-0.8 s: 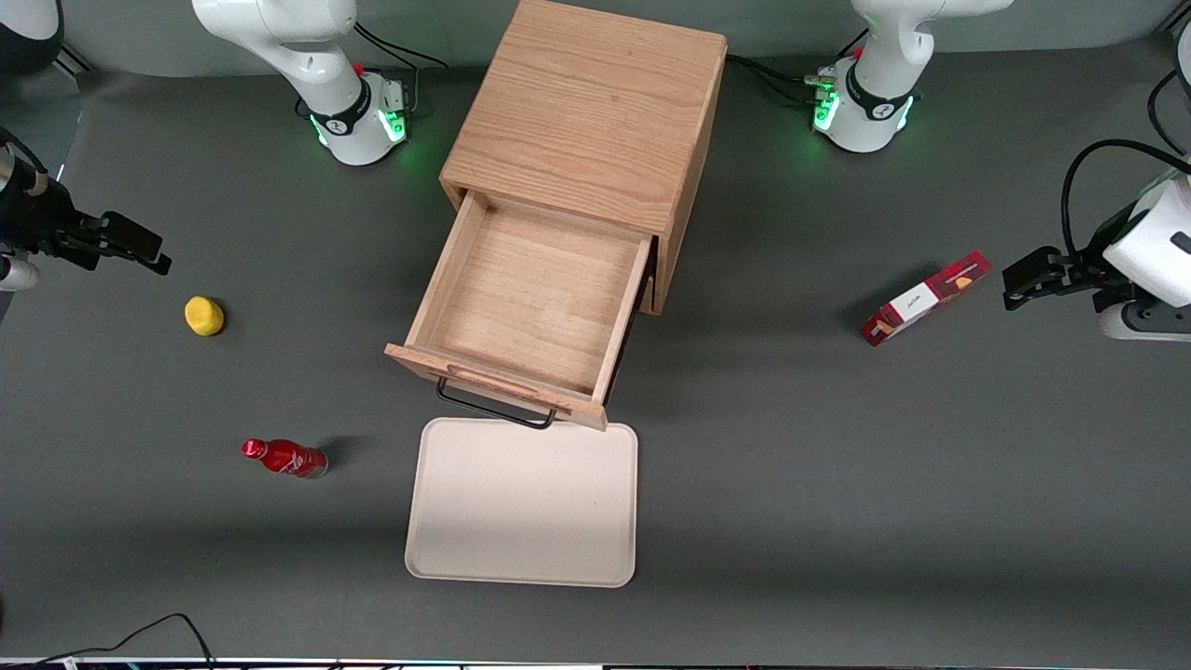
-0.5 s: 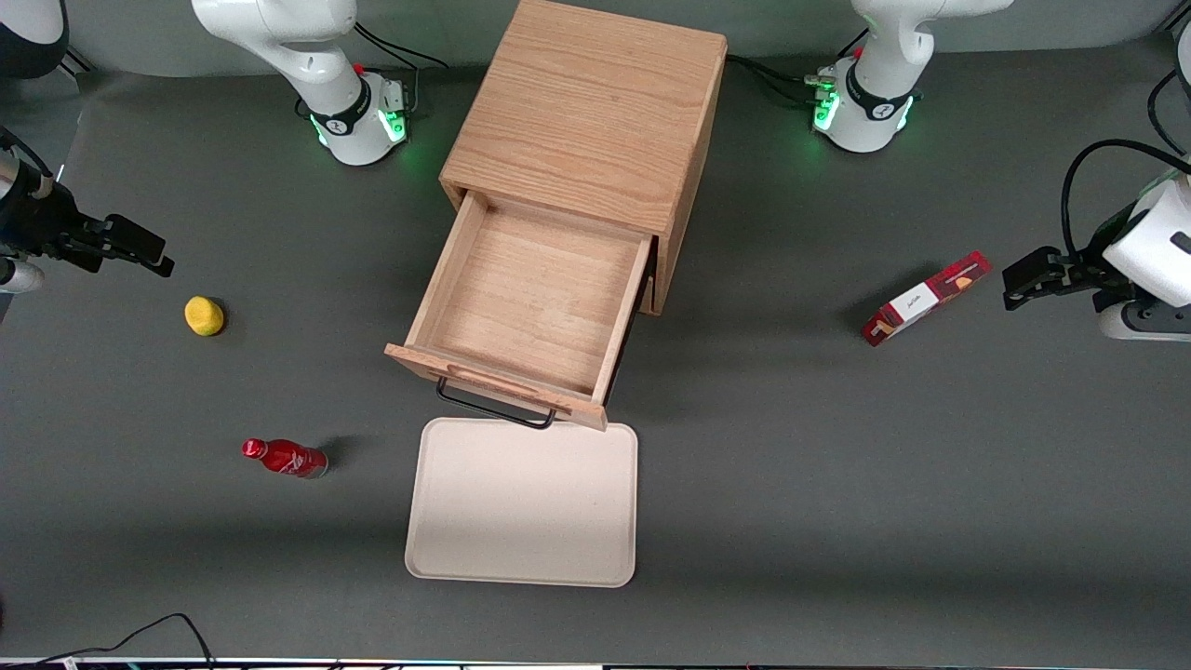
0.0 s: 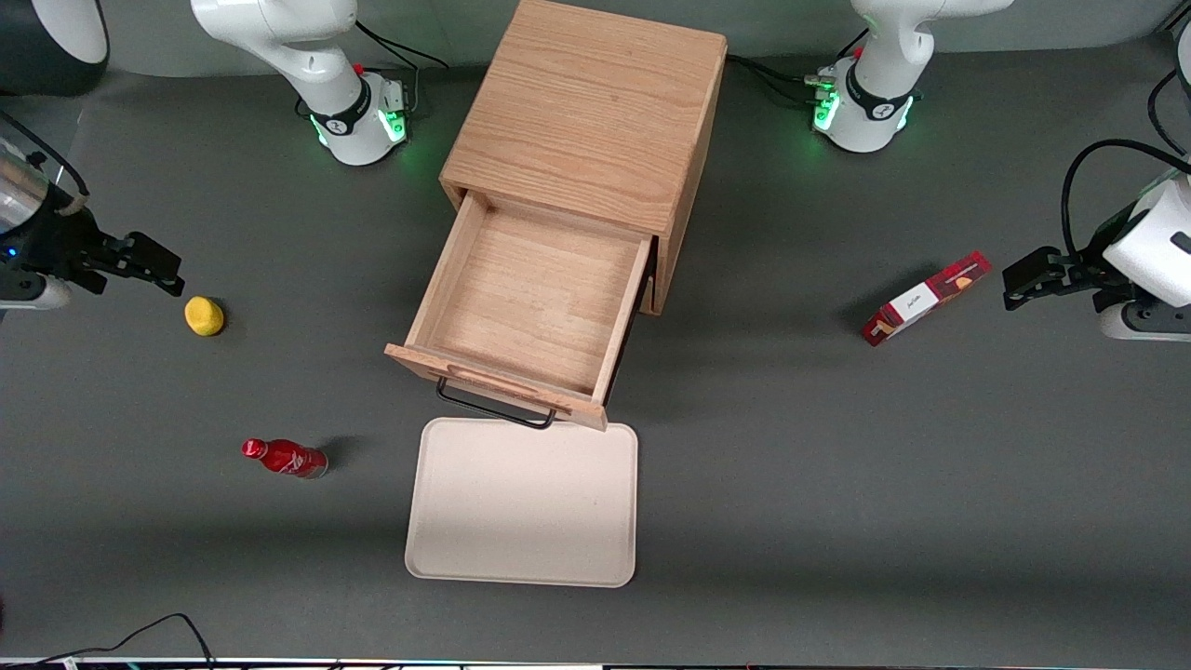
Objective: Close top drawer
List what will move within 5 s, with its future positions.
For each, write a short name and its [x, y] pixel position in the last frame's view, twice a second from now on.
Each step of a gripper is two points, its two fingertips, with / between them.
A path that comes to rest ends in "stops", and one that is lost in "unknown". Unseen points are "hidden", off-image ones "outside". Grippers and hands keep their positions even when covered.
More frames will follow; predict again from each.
wooden top drawer: [528, 303] [528, 303] [528, 303] [528, 303] [528, 303] [528, 303] [528, 303] [532, 294] [537, 281] [546, 257] [554, 234]
gripper: [107, 291]/[179, 293] [130, 370]/[207, 363] [199, 455]/[272, 424] [321, 479]/[380, 437] [396, 465]/[447, 419] [435, 452]/[479, 405] [440, 445]/[479, 397] [445, 436]/[483, 388] [460, 424]/[495, 375] [480, 399]/[512, 349] [494, 363]/[524, 313]

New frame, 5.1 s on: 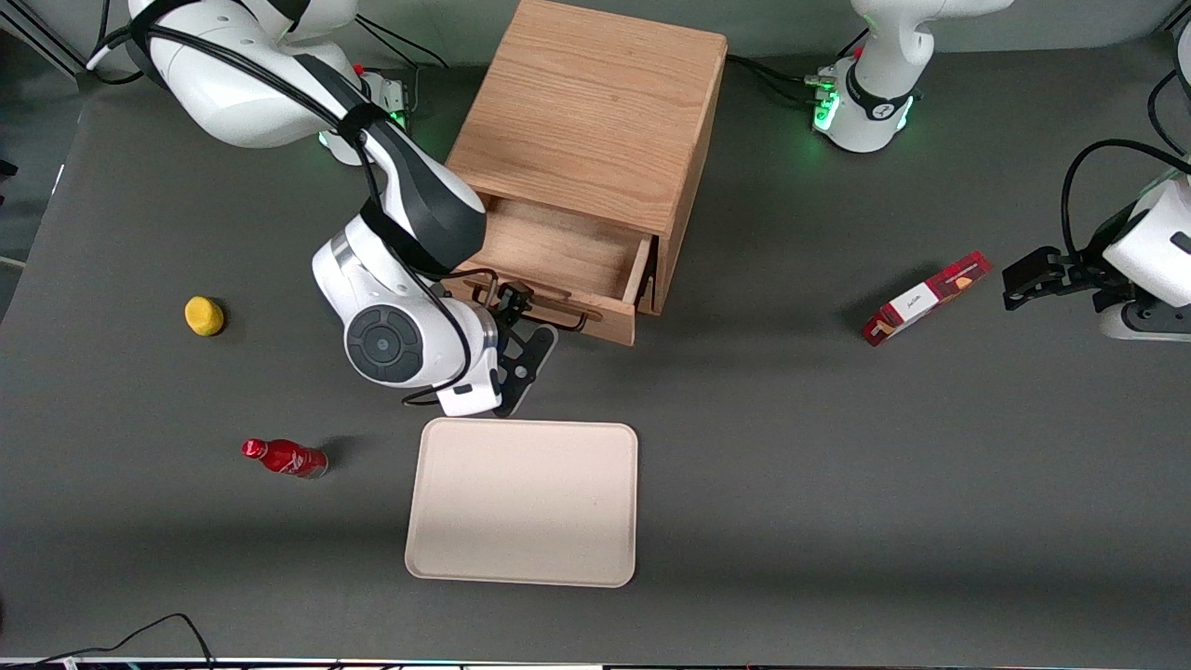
wooden top drawer: [556, 227] [564, 207] [571, 187] [575, 176] stops
gripper: [496, 357]/[525, 307] [504, 332]/[532, 282] [511, 313]/[539, 263] [521, 295]/[549, 245] [522, 289]/[550, 239] [521, 285]/[550, 235] [490, 298]/[525, 246] [383, 328]/[438, 290] [209, 330]/[278, 312] [97, 300]/[165, 297] [89, 281]/[156, 282]

